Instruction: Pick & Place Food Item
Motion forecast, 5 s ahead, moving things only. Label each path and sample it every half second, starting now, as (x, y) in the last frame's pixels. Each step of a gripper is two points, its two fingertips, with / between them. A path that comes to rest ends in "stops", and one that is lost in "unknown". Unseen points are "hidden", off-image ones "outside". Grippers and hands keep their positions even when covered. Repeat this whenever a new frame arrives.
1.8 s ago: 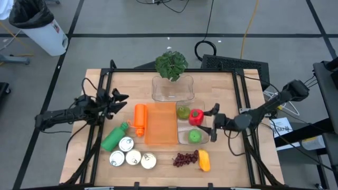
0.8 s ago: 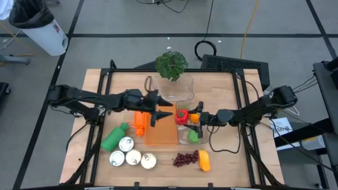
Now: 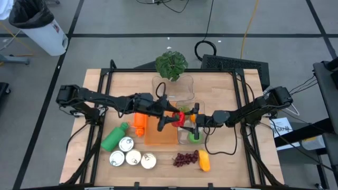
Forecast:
red bell pepper: (178, 119) (178, 118) (179, 117) (182, 119) (185, 121) stops
robot's left gripper: (180, 111)/(179, 119) (179, 114)/(179, 116) (179, 114)/(179, 115) (183, 114)/(182, 116) (187, 121)/(187, 122) (184, 120)/(184, 121) (184, 118)/(185, 120) (183, 116)/(184, 121) (168, 105)/(168, 112) (149, 102)/(150, 109) (136, 102)/(136, 108)
robot's right gripper: (179, 125)/(180, 114) (180, 125)/(180, 114) (181, 125)/(181, 113) (193, 121)/(193, 108) (196, 119)/(197, 106) (196, 119)/(197, 106) (196, 119)/(197, 106) (197, 119)/(197, 106) (205, 131)/(202, 117) (209, 138)/(204, 125) (209, 138)/(203, 125)

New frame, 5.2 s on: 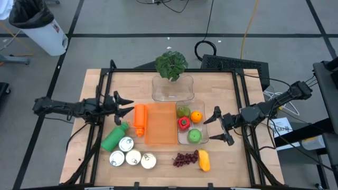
yellow mango: (204, 160) (204, 160) (204, 160) (204, 160) (204, 160) (204, 160) (204, 160) (204, 160) (204, 163) (204, 163) (208, 150)
robot's right gripper: (208, 137)/(203, 124) (208, 135)/(204, 122) (209, 133)/(205, 120) (208, 131)/(205, 117) (206, 126)/(205, 113) (208, 121)/(208, 108) (212, 135)/(207, 122) (205, 168)/(198, 154) (205, 173)/(205, 159) (205, 176)/(207, 163) (221, 161)/(225, 150)

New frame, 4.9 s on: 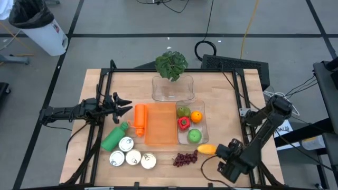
yellow mango: (208, 149) (210, 151) (210, 157) (210, 157) (212, 160) (202, 143) (195, 130) (193, 125) (195, 126) (197, 128) (199, 129)
robot's right gripper: (222, 160)/(227, 149) (216, 153)/(218, 141) (213, 160)/(213, 148) (212, 163)/(210, 151) (214, 165)/(214, 157) (206, 154)/(206, 145) (191, 130)/(192, 122) (193, 130)/(193, 122) (196, 133)/(196, 125) (197, 135)/(196, 126) (197, 135)/(196, 125)

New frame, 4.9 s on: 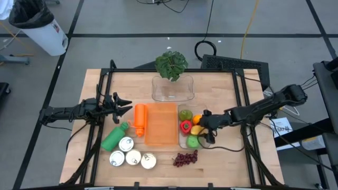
bright green apple: (193, 141) (193, 141) (192, 141) (191, 138) (189, 138) (188, 137) stops
round orange fruit: (198, 120) (198, 120) (198, 119) (198, 116) (197, 116) (197, 114) stops
robot's right gripper: (197, 136)/(196, 125) (199, 135)/(198, 124) (197, 144)/(195, 134) (197, 143)/(195, 133) (197, 138)/(196, 128) (197, 140)/(196, 130) (198, 141)/(196, 131) (195, 134)/(195, 123) (199, 141)/(196, 132) (200, 141)/(197, 131) (205, 152)/(199, 141)

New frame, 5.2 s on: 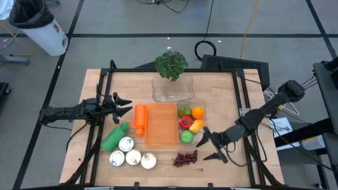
bunch of purple grapes: (185, 159) (185, 159) (185, 159) (185, 159) (185, 159) (185, 159) (189, 162) (196, 155) (203, 140) (204, 134) (201, 134)
robot's right gripper: (203, 159)/(196, 148) (190, 169)/(186, 155) (186, 169)/(184, 157) (191, 171)/(188, 159) (189, 166)/(187, 155) (190, 166)/(188, 158) (191, 165)/(190, 164) (197, 159)/(197, 159) (205, 137)/(205, 137) (206, 137)/(206, 136) (200, 134)/(200, 133)

